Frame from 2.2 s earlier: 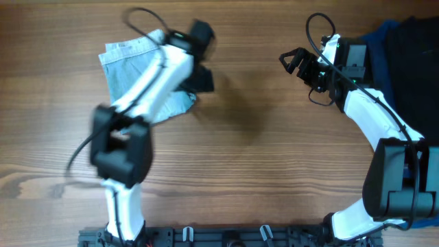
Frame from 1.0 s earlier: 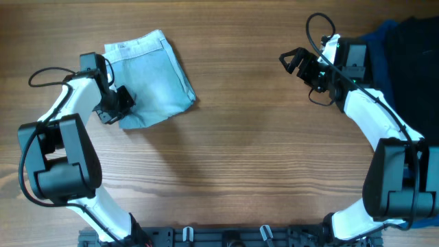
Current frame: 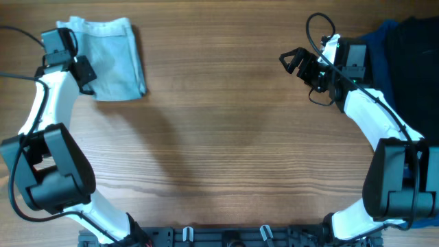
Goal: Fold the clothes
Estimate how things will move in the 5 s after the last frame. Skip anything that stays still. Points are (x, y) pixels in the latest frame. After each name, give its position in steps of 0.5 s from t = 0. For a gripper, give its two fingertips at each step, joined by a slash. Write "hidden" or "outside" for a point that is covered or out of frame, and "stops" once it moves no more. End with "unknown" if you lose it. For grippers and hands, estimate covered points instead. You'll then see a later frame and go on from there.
folded light blue denim shorts: (104, 60) (98, 60) (95, 60) (95, 61) (93, 64) stops
robot's left gripper: (76, 75)/(76, 75) (41, 74)/(71, 65) (119, 73)/(119, 73) (132, 86)/(132, 86) (128, 90)/(128, 90) (112, 63)/(138, 46) stops
robot's right gripper: (281, 58)/(301, 71) (281, 58)/(301, 71) (281, 58)/(301, 71) (281, 58)/(301, 71) (281, 58)/(301, 71) (281, 58)/(301, 71) (281, 58)/(301, 71) (281, 58)/(301, 71) (281, 58)/(301, 72) (311, 34)/(337, 35) (331, 124)/(363, 117)

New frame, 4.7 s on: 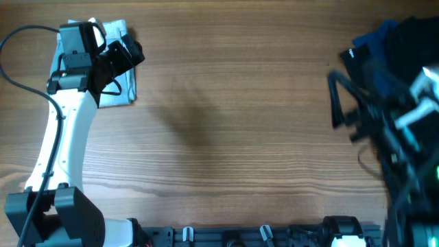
robot's left gripper: (112, 64)/(139, 47) (112, 64)/(139, 47) (112, 64)/(139, 47) (112, 64)/(139, 47) (112, 64)/(139, 47) (112, 67)/(140, 49) (113, 119)/(142, 104) (122, 141)/(150, 131) (124, 139)/(151, 132) (123, 133)/(155, 131) (120, 130)/(157, 133)
robot's right gripper: (332, 74)/(364, 64) (326, 129)/(357, 119) (317, 123)/(348, 119) (305, 129)/(343, 123) stops

